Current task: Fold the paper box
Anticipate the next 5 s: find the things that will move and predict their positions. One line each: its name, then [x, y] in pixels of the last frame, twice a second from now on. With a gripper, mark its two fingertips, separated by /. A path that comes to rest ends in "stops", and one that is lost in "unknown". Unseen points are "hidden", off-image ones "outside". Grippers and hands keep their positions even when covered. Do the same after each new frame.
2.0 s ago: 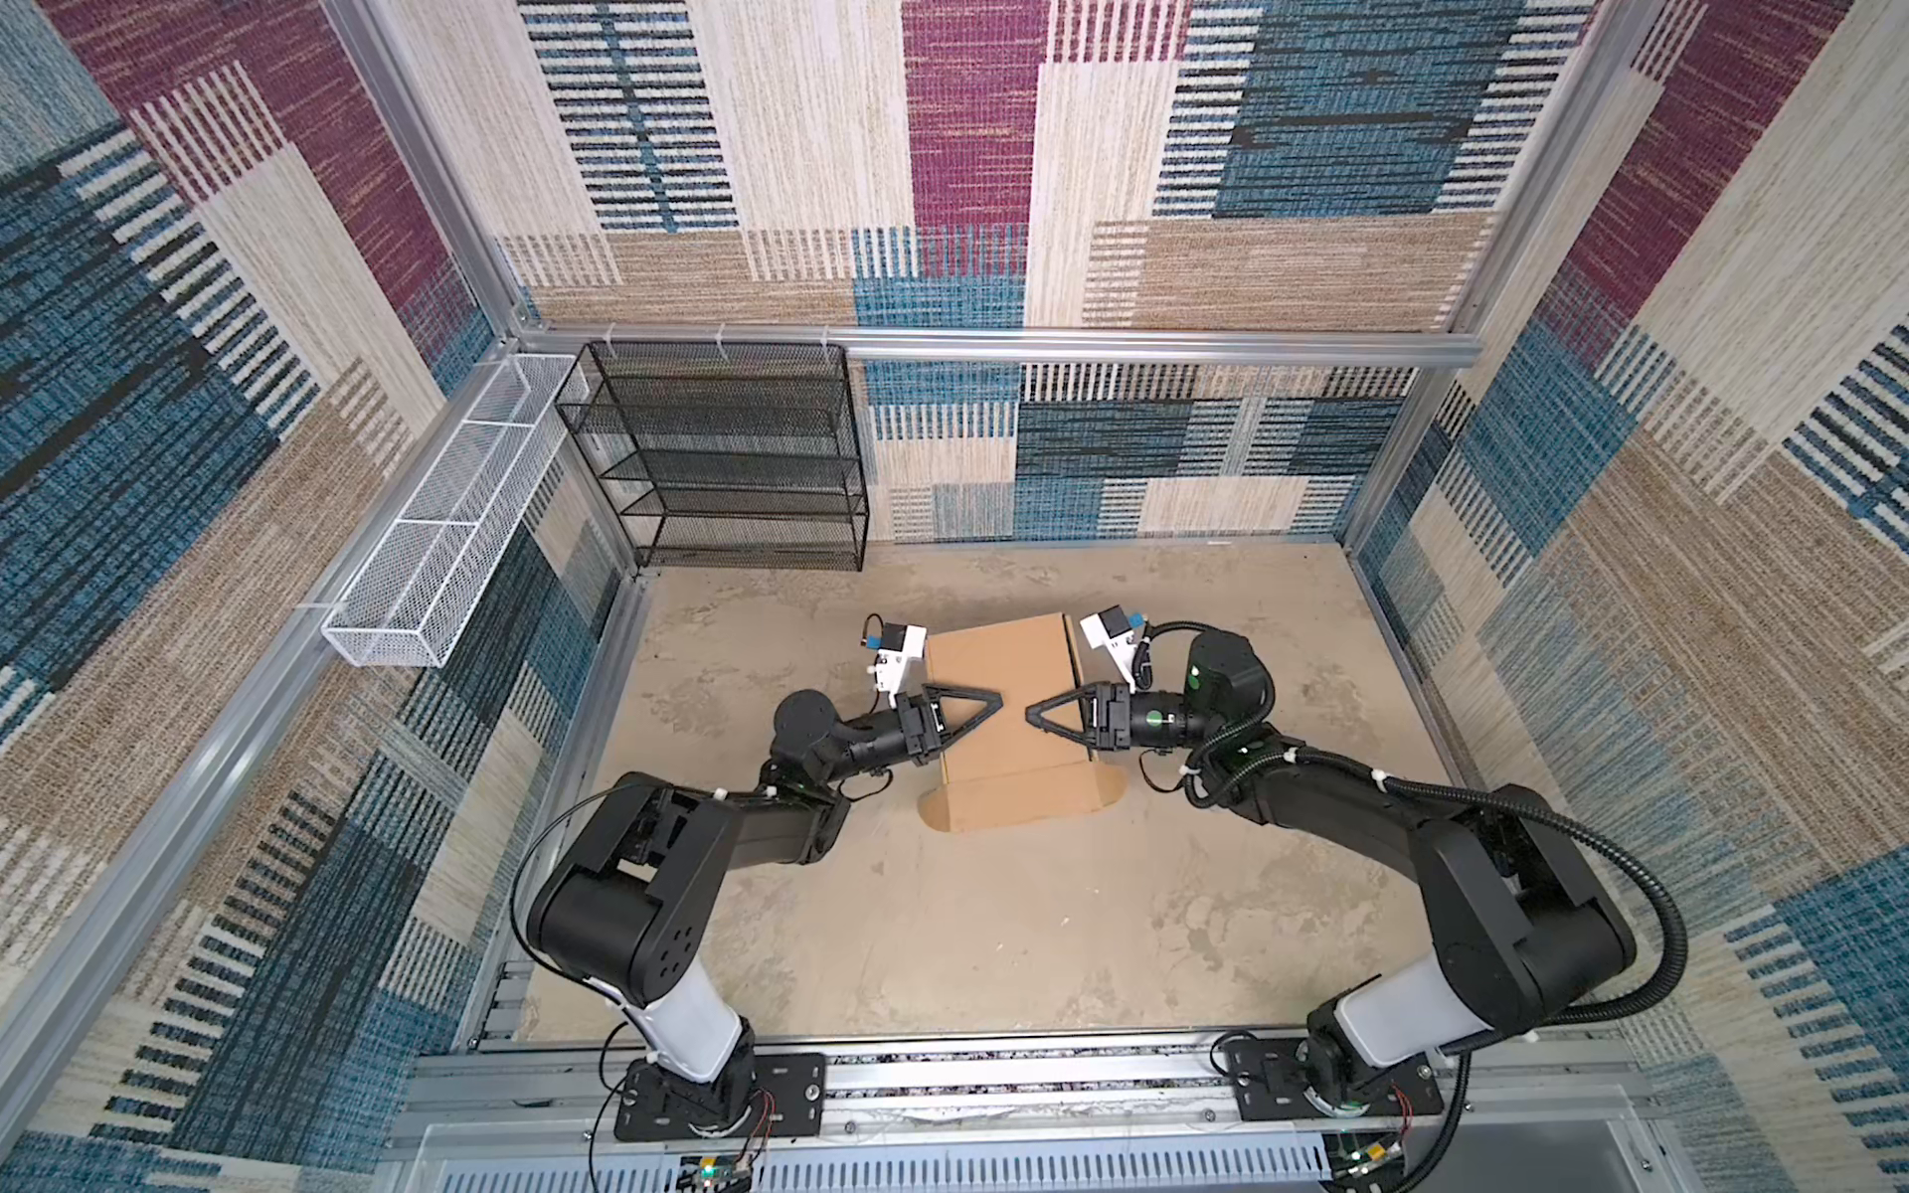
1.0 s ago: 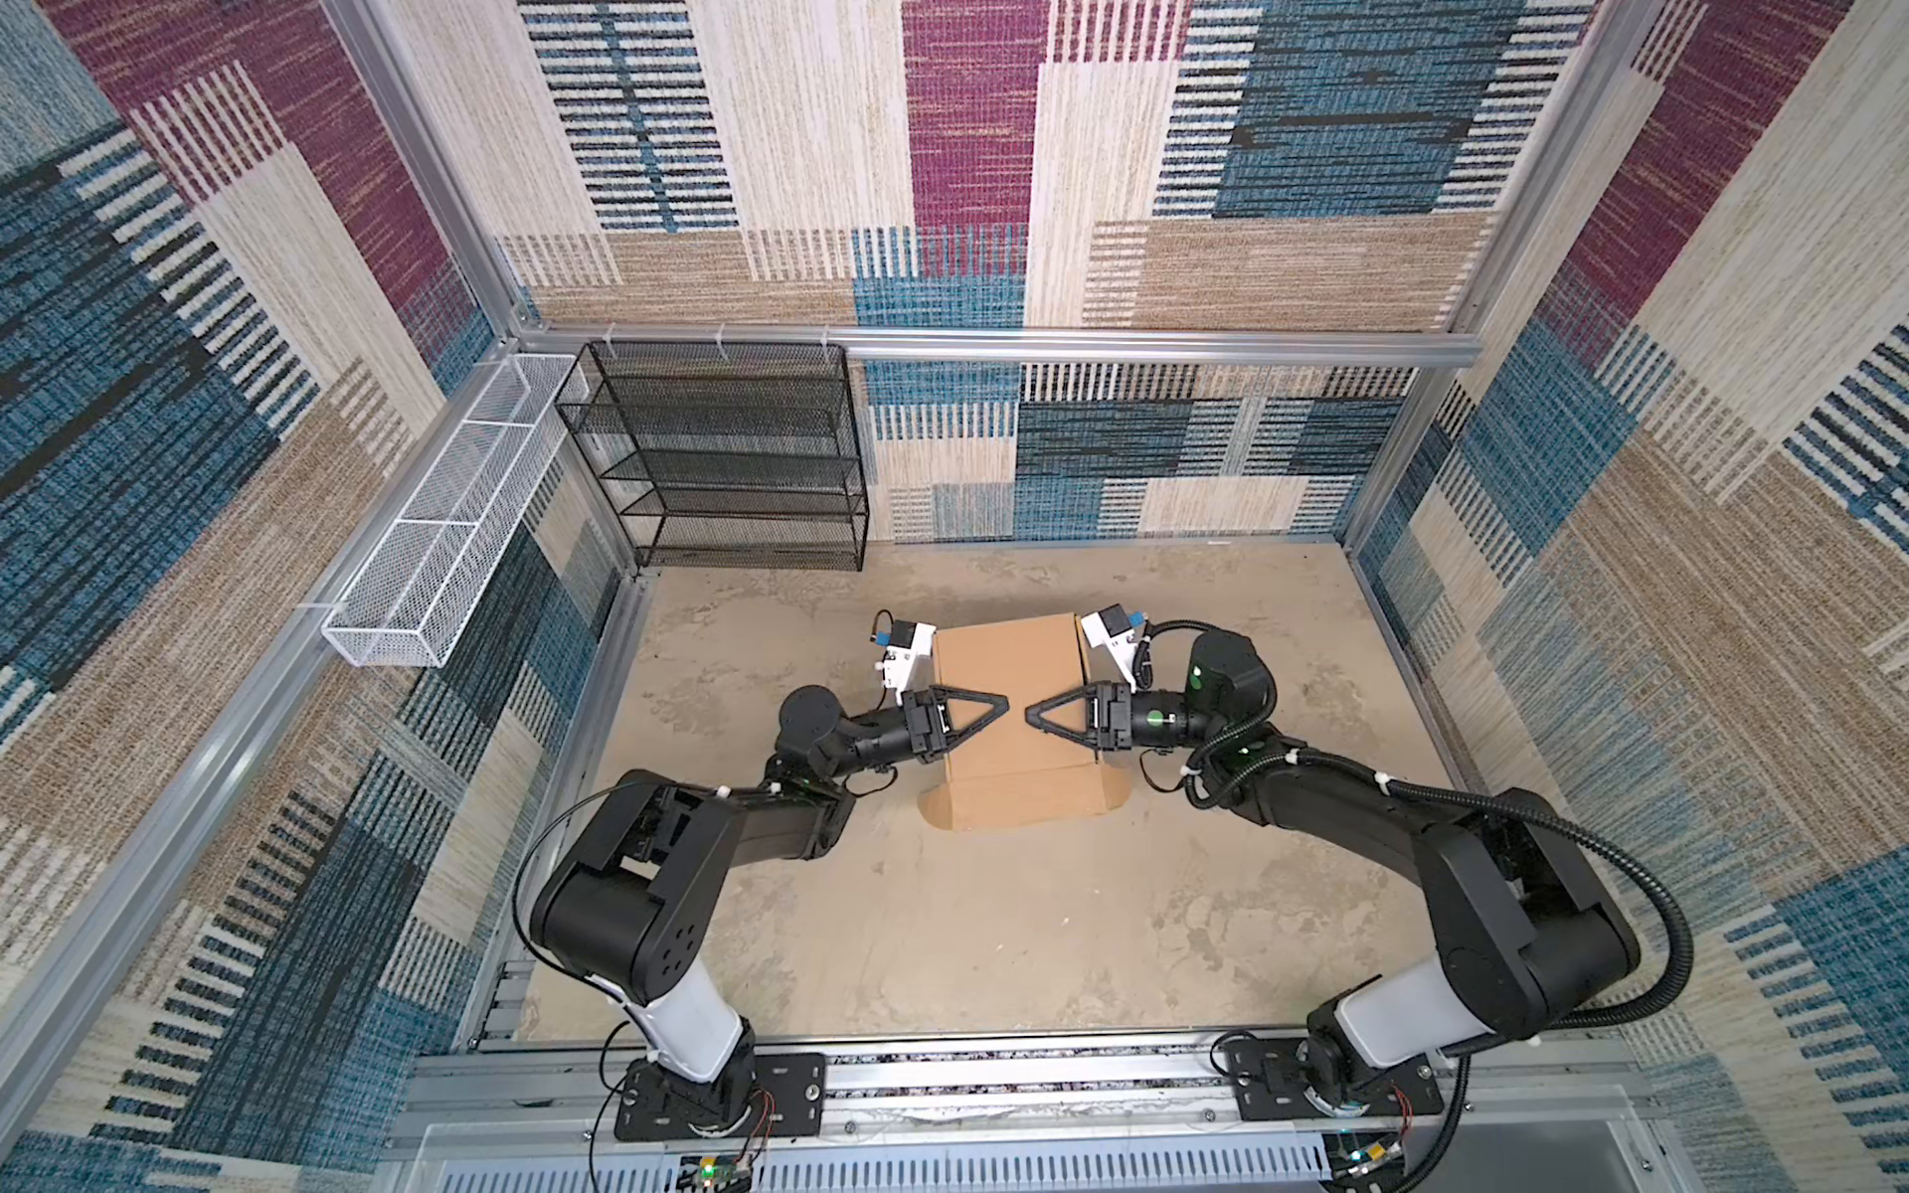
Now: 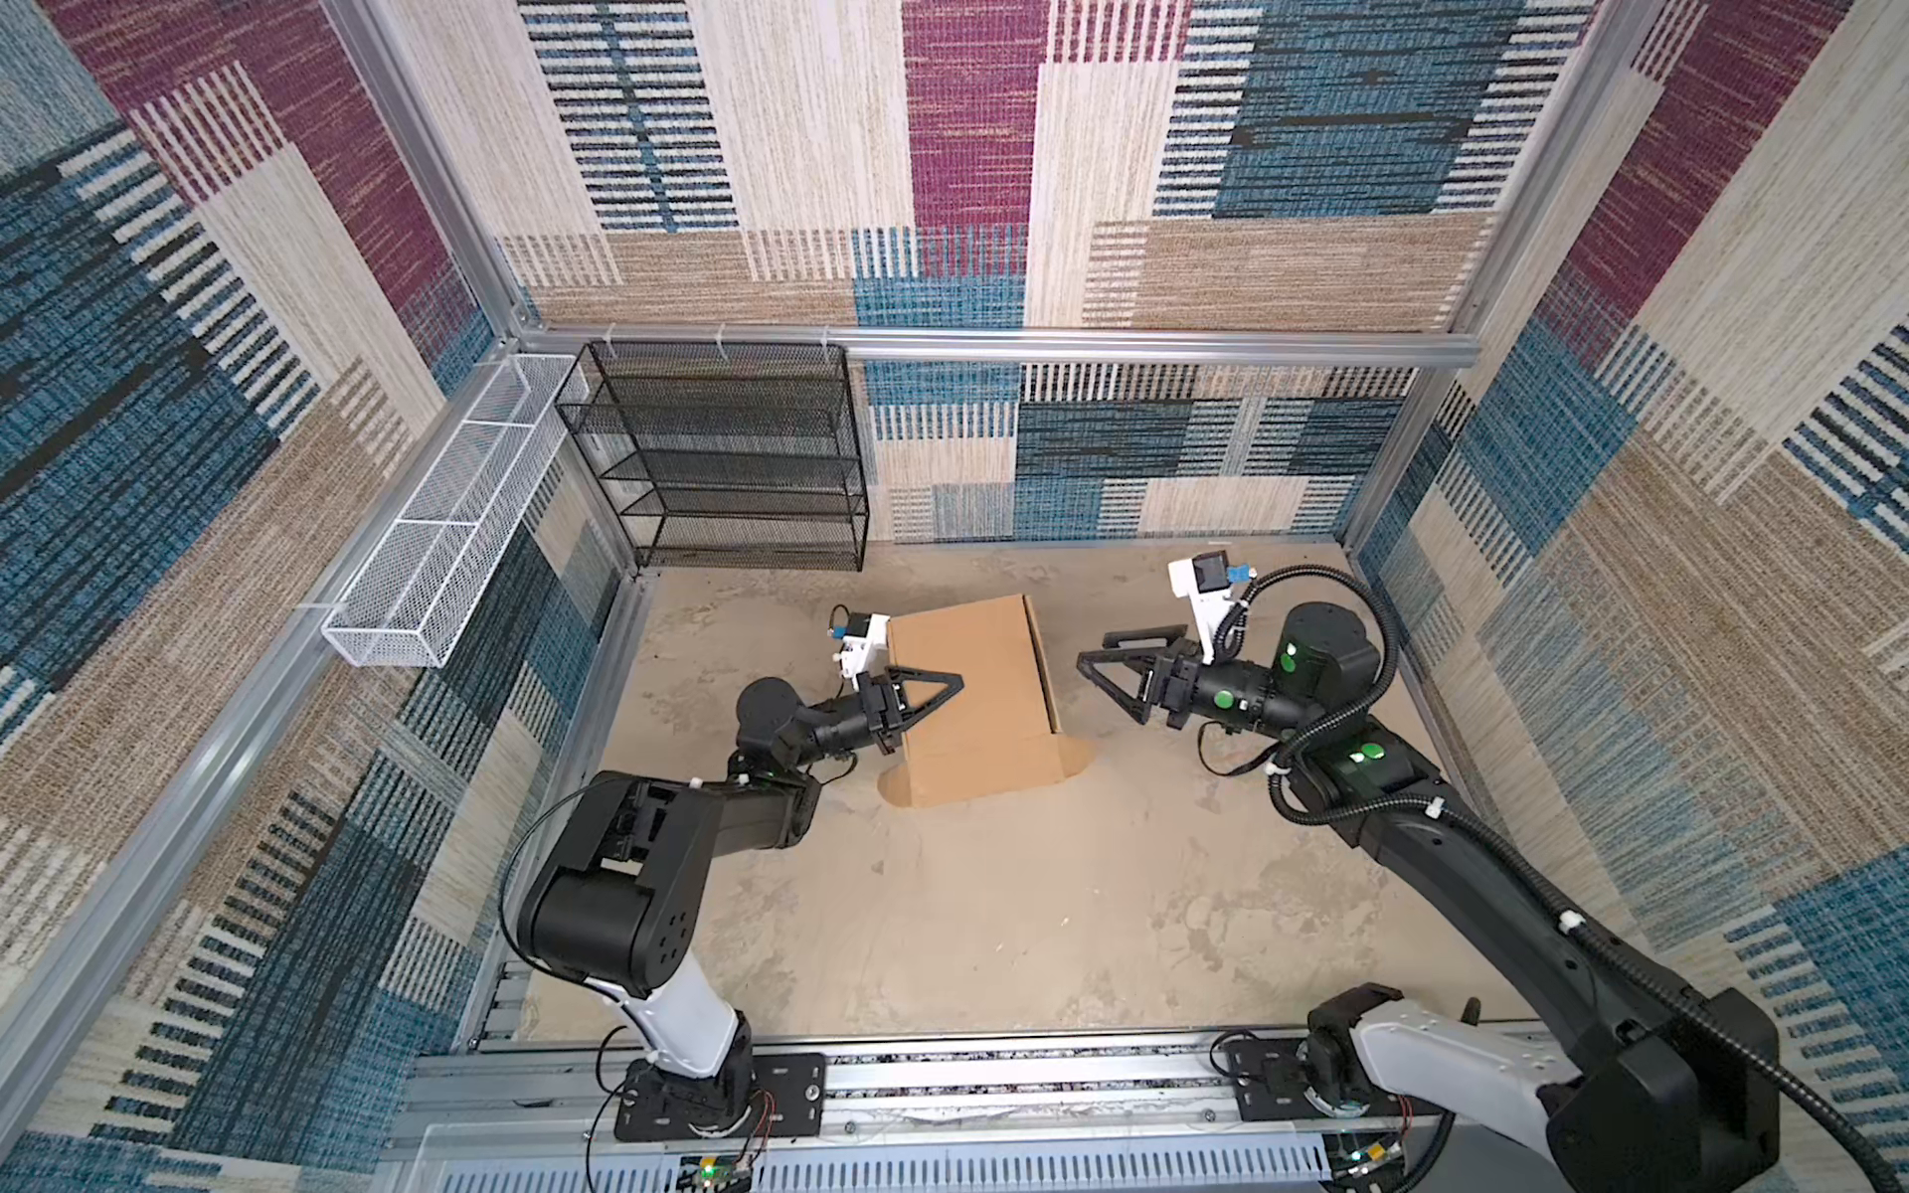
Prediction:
brown cardboard box: [975, 701] [967, 697] [965, 704] [971, 714] [975, 752] stops
robot's left gripper: [962, 696]/[960, 682] [956, 707]/[951, 681] [953, 727]/[945, 693] [957, 749]/[954, 709] [950, 769]/[958, 727] stops
robot's right gripper: [1080, 659]/[1104, 640] [1105, 639]/[1152, 607] [1108, 686]/[1156, 633] [1096, 742]/[1133, 670] [1097, 781]/[1126, 697] [1070, 820]/[1089, 731] [1031, 823]/[1052, 736] [1004, 817]/[1024, 731] [982, 827]/[997, 740] [973, 821]/[987, 742] [969, 800]/[985, 735]

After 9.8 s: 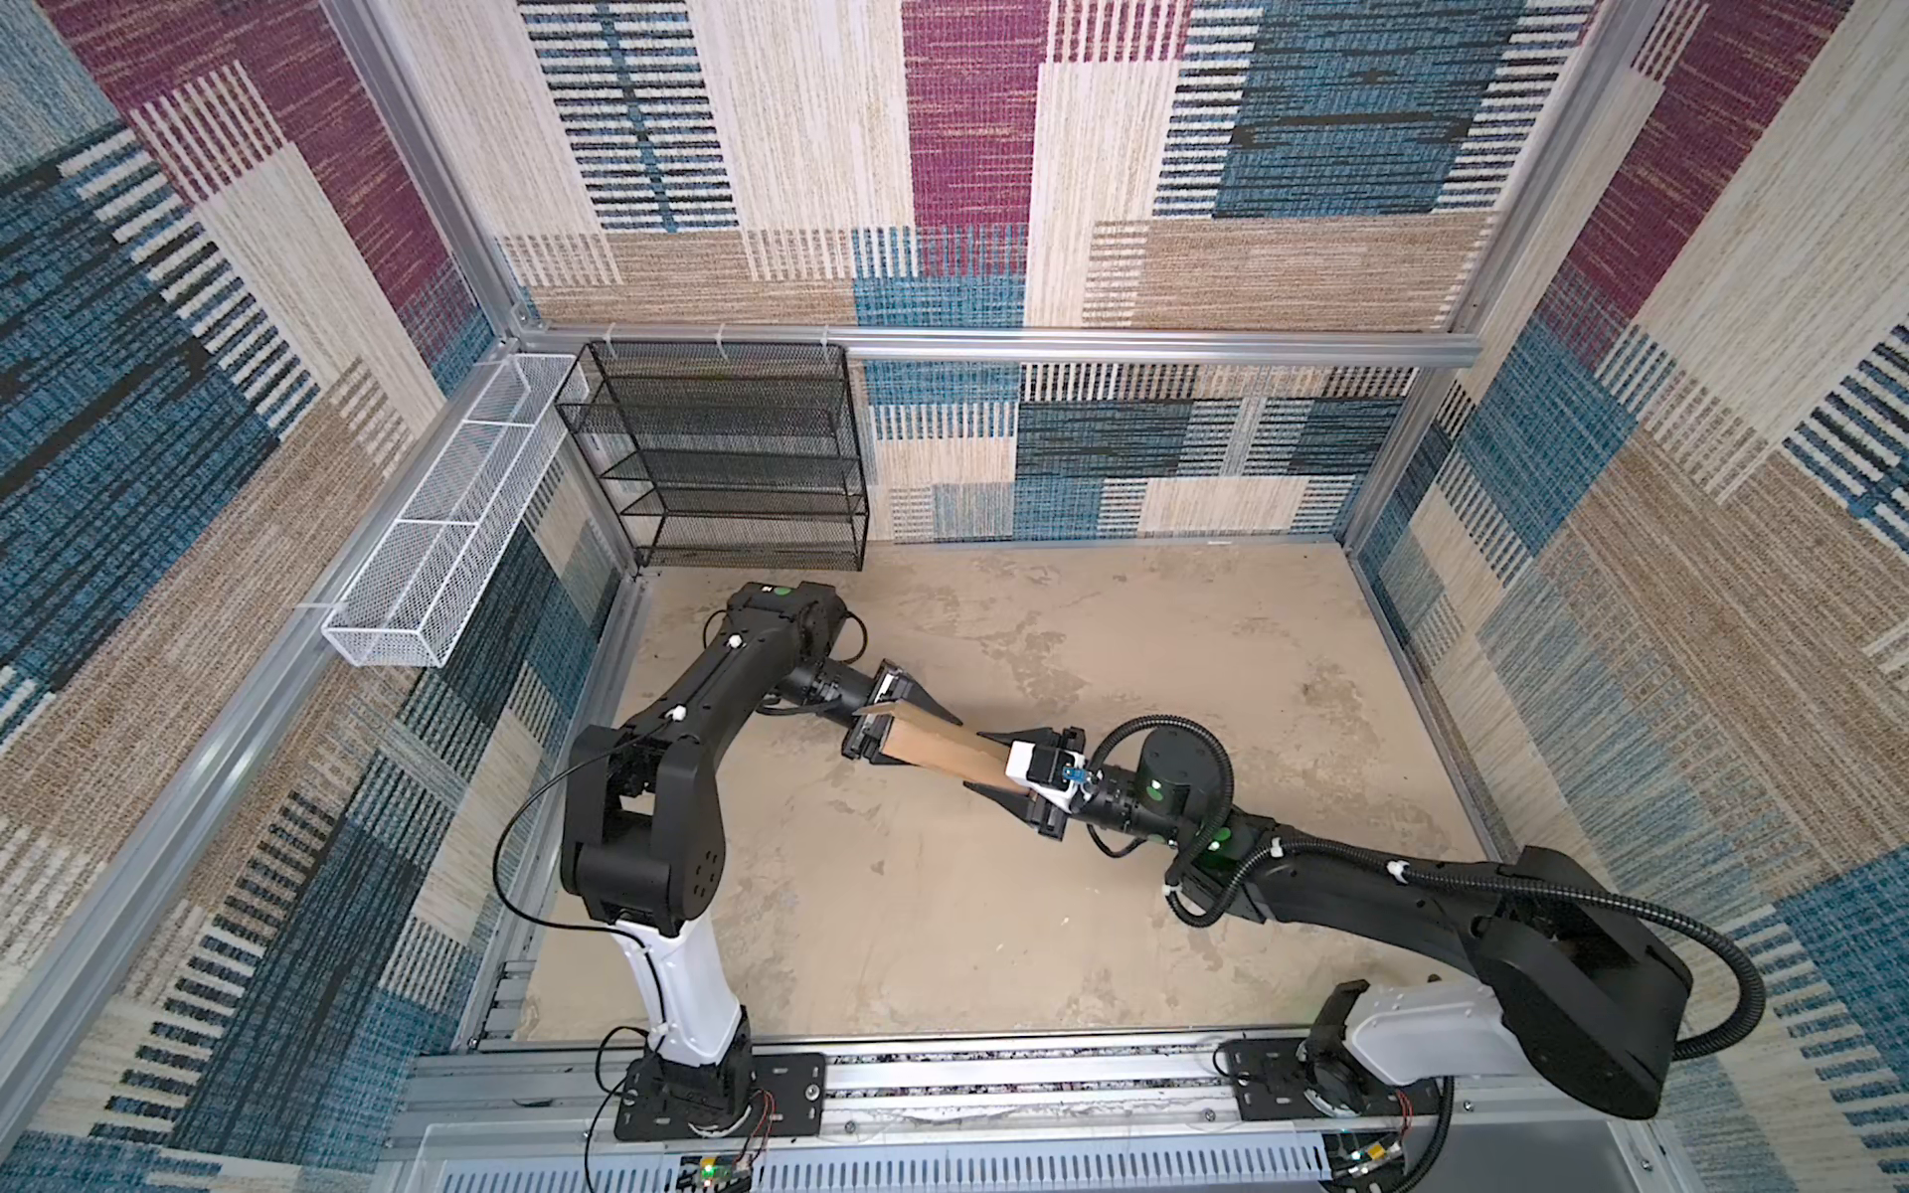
brown cardboard box: [958, 752] [958, 743] [963, 737] [972, 760] [975, 775] [975, 783] stops
robot's left gripper: [944, 766]/[963, 726] [946, 754]/[965, 714] [922, 735]/[947, 683] [847, 703]/[872, 651] [778, 664]/[810, 637] [783, 700]/[823, 687] [840, 736]/[874, 742] [852, 741]/[884, 752] [829, 729]/[861, 741] [862, 757]/[886, 770] [866, 755]/[890, 768]
robot's right gripper: [965, 782]/[977, 739] [967, 774]/[981, 732] [972, 770]/[986, 728] [979, 791]/[991, 748] [983, 809]/[994, 766] stops

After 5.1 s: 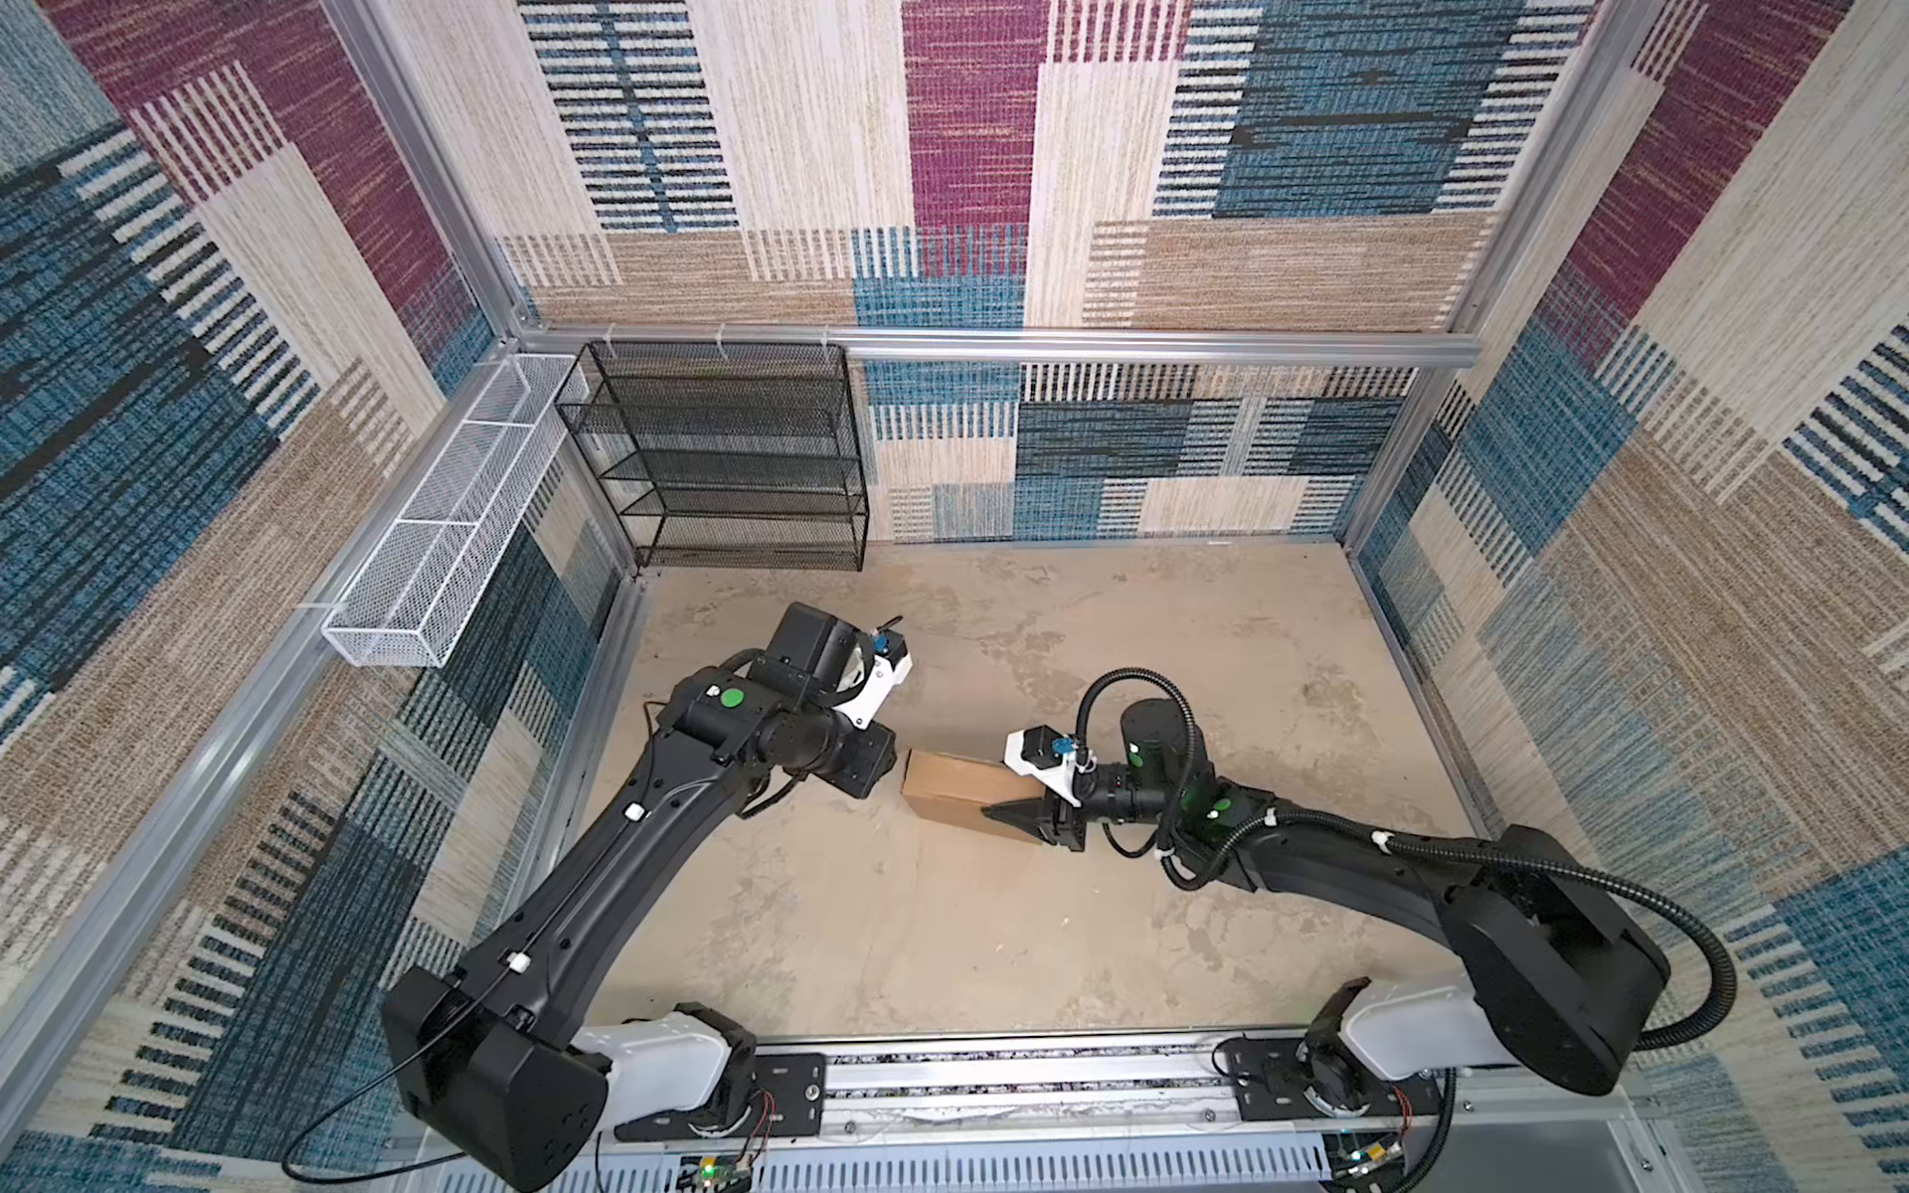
robot's left gripper: [868, 750]/[893, 764] [881, 753]/[897, 761] [896, 761]/[904, 765] stops

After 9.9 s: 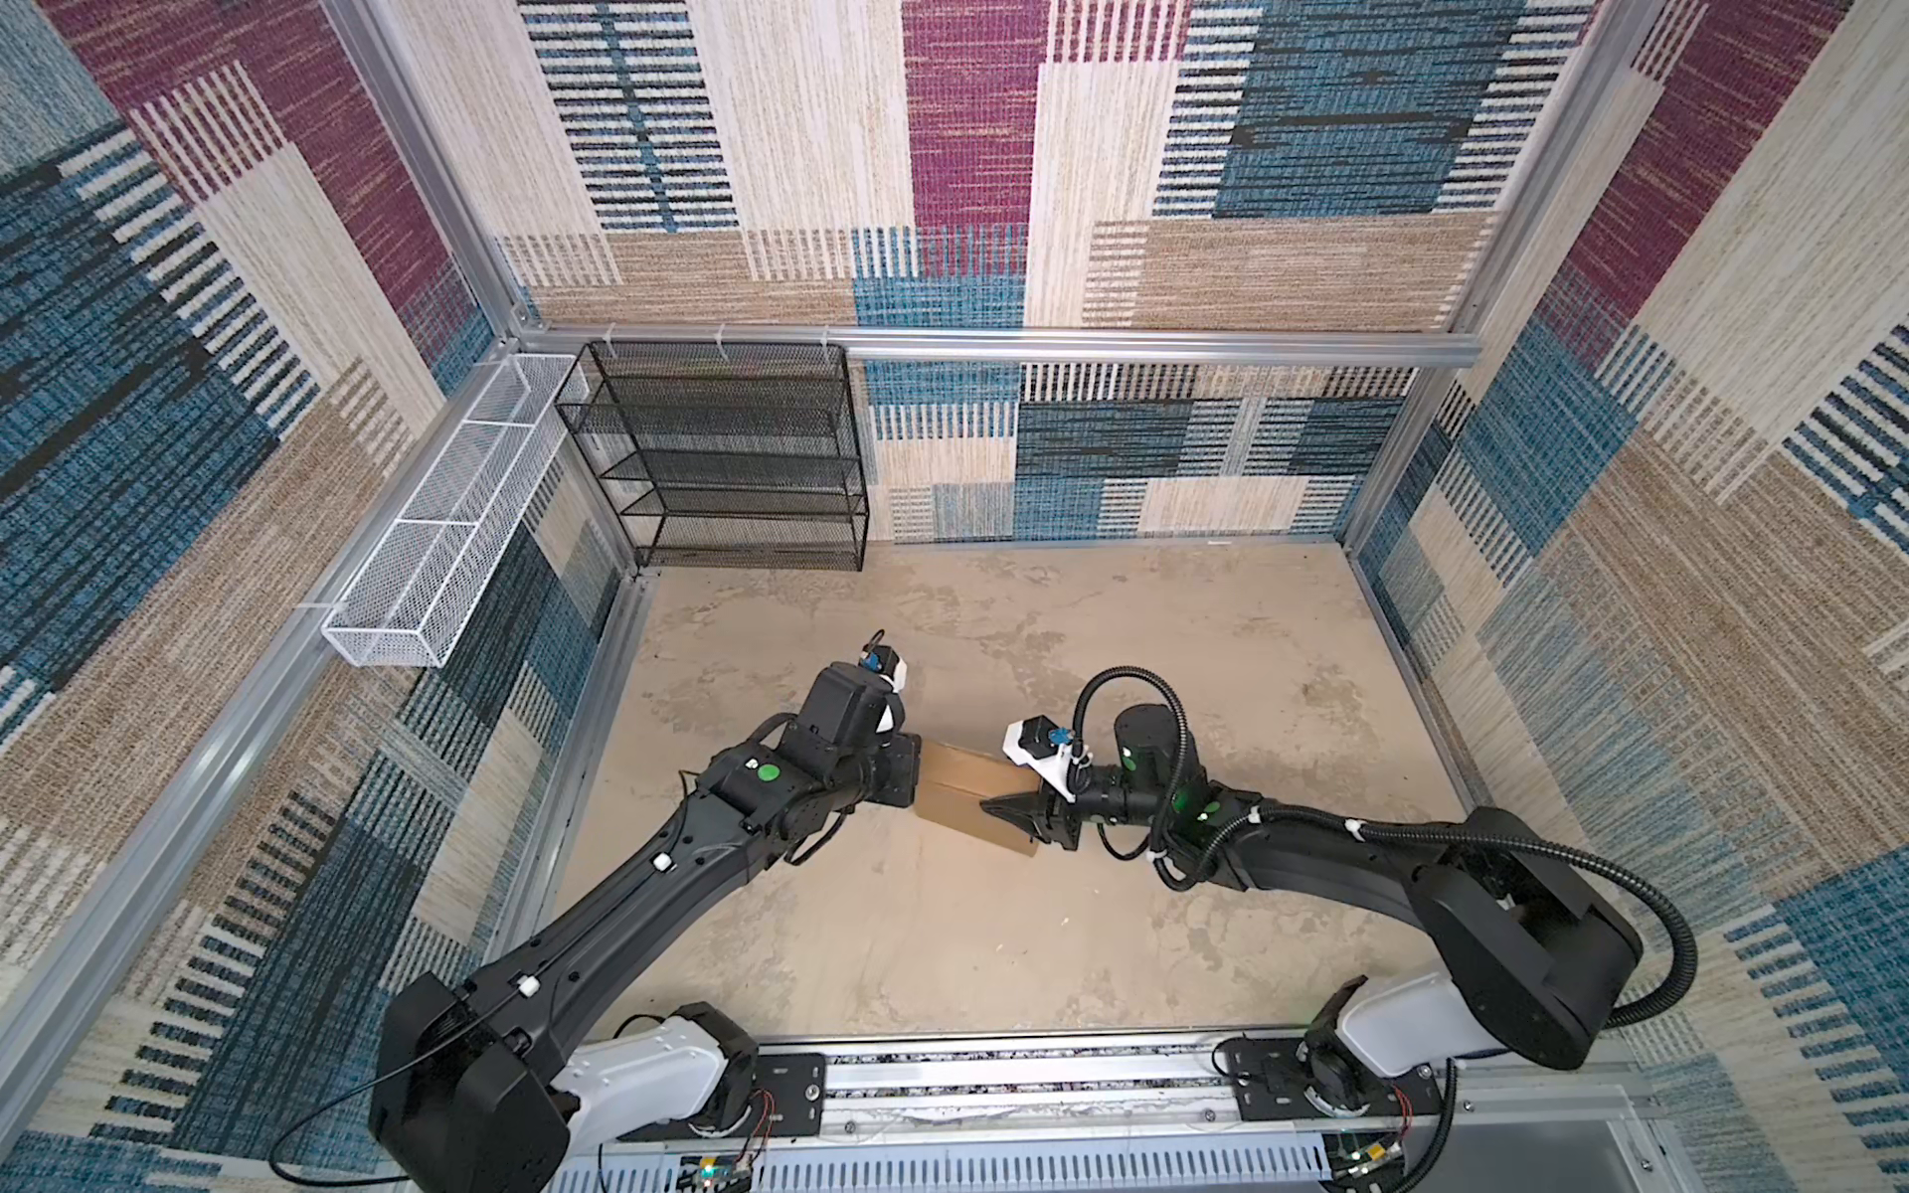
robot's right gripper: [982, 807]/[992, 771] [985, 814]/[998, 764] [1005, 809]/[1021, 756] [1044, 778]/[1072, 732] [1057, 765]/[1087, 734] [1044, 770]/[1072, 739] [1031, 769]/[1057, 739] stops

